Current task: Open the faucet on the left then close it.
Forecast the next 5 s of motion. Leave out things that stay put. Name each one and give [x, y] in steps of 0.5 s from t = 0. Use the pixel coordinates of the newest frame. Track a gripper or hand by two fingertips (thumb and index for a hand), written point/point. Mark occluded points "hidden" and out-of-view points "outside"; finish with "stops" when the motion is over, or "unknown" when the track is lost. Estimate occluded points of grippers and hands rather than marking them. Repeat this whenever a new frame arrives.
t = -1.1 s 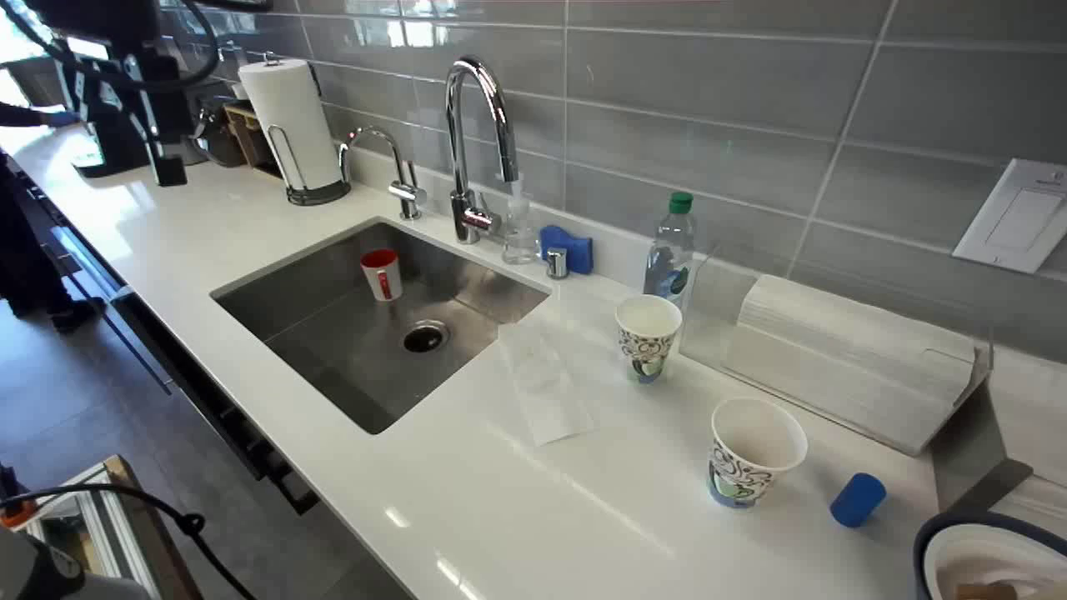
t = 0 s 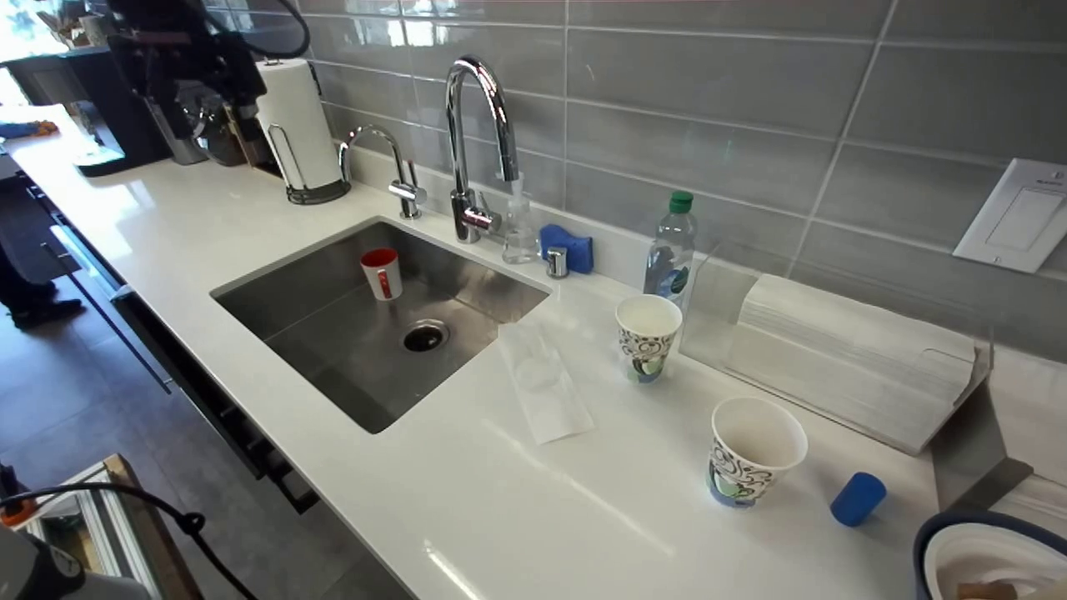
person's hand: [50, 125]/[58, 128] [60, 135]/[68, 138] [60, 135]/[68, 138] [59, 134]/[68, 138] [59, 129]/[67, 132] [69, 114]/[77, 117] [64, 117]/[72, 120] [52, 118]/[61, 121] [45, 113]/[53, 117] [51, 120]/[59, 125] [30, 105]/[37, 108]
gripper: [252, 141]/[191, 139] [349, 140]/[291, 147] [377, 148]/[326, 159] [380, 144]/[331, 157] [392, 143]/[353, 169] [398, 142]/[367, 171] [399, 155]/[386, 169] [395, 163]/[392, 167] [398, 170]/[397, 170] [404, 168]/[404, 168] [407, 163]/[407, 164]

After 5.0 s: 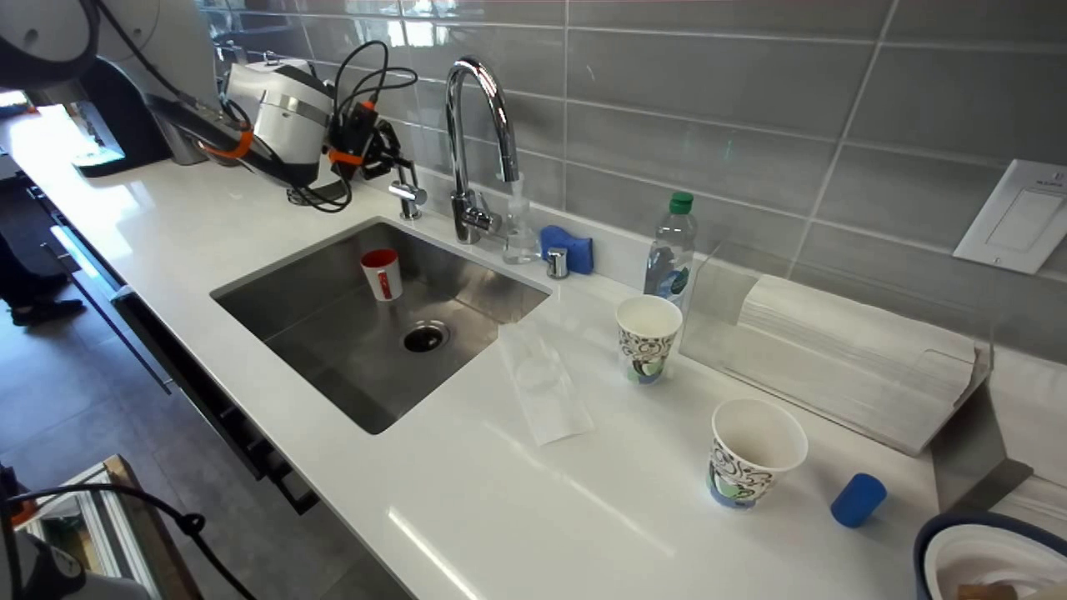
person's hand: [30, 105]/[37, 108] outside [18, 115]/[25, 118] [31, 135]/[39, 138] [20, 140]/[28, 143] outside outside outside outside outside outside
gripper: [407, 163]/[407, 164] [408, 160]/[408, 160] [414, 162]/[414, 162] [419, 161]/[418, 161] [420, 161]/[420, 161] [419, 161]/[418, 162] [416, 172]/[415, 172] [417, 167]/[417, 168] [402, 158]/[402, 158] [384, 160]/[382, 161] [375, 125]/[350, 136]

